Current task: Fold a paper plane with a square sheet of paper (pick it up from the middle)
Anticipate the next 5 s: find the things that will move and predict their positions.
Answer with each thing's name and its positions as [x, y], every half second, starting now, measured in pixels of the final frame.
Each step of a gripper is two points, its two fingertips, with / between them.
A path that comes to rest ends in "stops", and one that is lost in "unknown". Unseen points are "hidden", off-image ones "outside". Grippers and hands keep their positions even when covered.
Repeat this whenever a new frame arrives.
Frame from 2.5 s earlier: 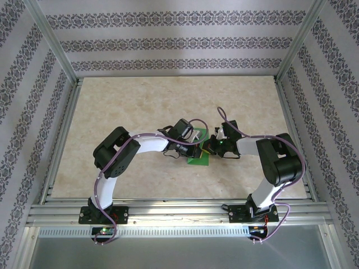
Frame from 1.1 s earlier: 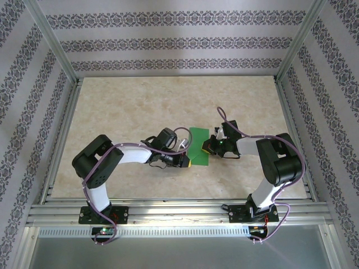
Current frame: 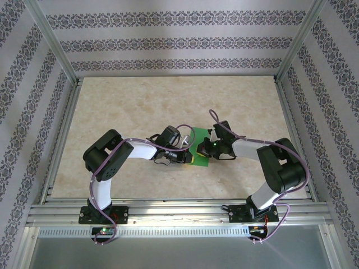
folded green paper: [199, 147] [200, 146] [200, 146] [201, 145] [201, 145] [201, 145] [201, 145] [197, 153] [195, 157] stops
robot's left gripper: [192, 161]/[192, 161] [192, 161]/[192, 161] [190, 161]/[190, 161] [193, 152]/[193, 152] [193, 152]/[193, 152] [193, 153]/[193, 153] [193, 154]/[193, 154] [190, 162]/[190, 162] [194, 155]/[194, 155] [189, 161]/[189, 161] [188, 162]/[188, 162]
robot's right gripper: [197, 152]/[197, 152] [198, 152]/[198, 152] [201, 150]/[201, 150] [196, 153]/[196, 153] [196, 154]/[196, 154] [200, 151]/[200, 151] [210, 146]/[210, 146] [208, 143]/[209, 143] [205, 161]/[206, 162] [205, 166]/[208, 169] [203, 171]/[207, 174]

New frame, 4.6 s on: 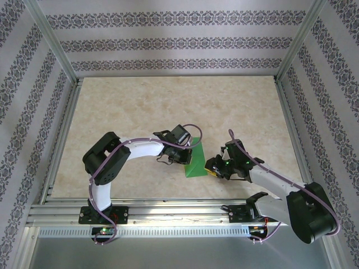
folded green paper: [195, 157] [195, 157] [195, 158] [195, 158] [195, 158] [194, 157] [202, 146] [208, 143] [194, 147] [186, 150] [186, 150]
robot's left gripper: [188, 162]/[188, 162] [188, 162]/[188, 162] [188, 163]/[188, 163] [188, 163]/[188, 163] [189, 163]/[189, 163] [189, 162]/[189, 162] [175, 146]/[178, 146] [151, 140]/[155, 139] [130, 141]/[135, 140] [133, 146]/[138, 144] [160, 149]/[163, 148]
robot's right gripper: [205, 168]/[208, 170] [203, 171]/[207, 174] [200, 168]/[205, 172] [197, 159]/[202, 164] [198, 155]/[201, 158] [199, 154]/[199, 154] [205, 142]/[205, 142] [217, 125]/[217, 125] [191, 141]/[191, 141] [171, 148]/[178, 147] [194, 148]/[194, 148]

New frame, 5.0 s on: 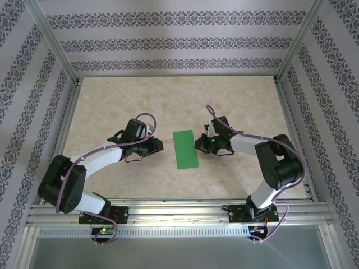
robot's left gripper: [160, 149]/[163, 148] [168, 149]/[171, 147] [172, 150]/[176, 147] [175, 149]/[177, 148] [177, 147]/[177, 147] [176, 146]/[176, 146] [176, 147]/[176, 147] [176, 147]/[176, 147] [176, 147]/[176, 147] [176, 147]/[176, 147] [166, 140]/[170, 138]
robot's right gripper: [194, 148]/[194, 148] [192, 152]/[192, 152] [192, 151]/[192, 151] [192, 151]/[192, 151] [192, 151]/[193, 151] [184, 153]/[189, 152] [178, 170]/[184, 161] [177, 169]/[183, 160] [178, 165]/[181, 161] stops

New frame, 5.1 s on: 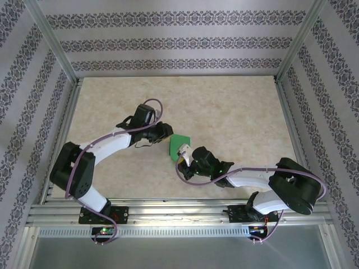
robot's left gripper: [169, 135]/[173, 133] [179, 141]/[181, 140] [179, 144]/[180, 144] stops
robot's right gripper: [176, 164]/[176, 164] [174, 166]/[174, 166] [176, 162]/[176, 162] [180, 161]/[180, 161] [183, 161]/[183, 161] stops

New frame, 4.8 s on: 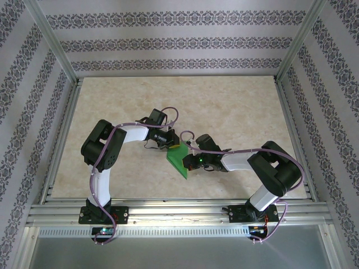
robot's left gripper: [179, 145]/[180, 145] [176, 141]/[179, 140] [171, 148]/[171, 148] [177, 159]/[177, 159] stops
robot's right gripper: [183, 163]/[183, 163] [183, 162]/[183, 162] [182, 162]/[182, 162] [182, 162]/[182, 162] [182, 162]/[182, 162] [181, 161]/[182, 161] [180, 158]/[183, 158] [174, 169]/[175, 169] [177, 172]/[177, 172] [179, 174]/[179, 174] [180, 175]/[180, 175]

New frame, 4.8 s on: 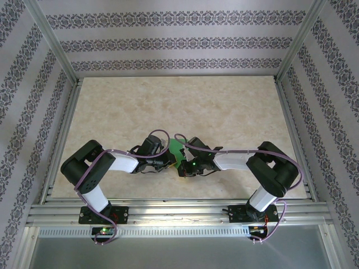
robot's left gripper: [176, 161]/[176, 161] [176, 161]/[176, 161] [176, 162]/[176, 162] [177, 162]/[177, 162] [177, 162]/[177, 162] [177, 158]/[177, 158] [177, 164]/[177, 164] [170, 158]/[170, 158] [161, 154]/[161, 154] [175, 157]/[175, 157] [175, 161]/[175, 161]
robot's right gripper: [179, 175]/[179, 175] [180, 175]/[181, 175] [185, 179]/[185, 179] [178, 167]/[178, 167] [179, 170]/[179, 170] [181, 172]/[181, 172] [181, 172]/[181, 172] [181, 172]/[181, 172] stops

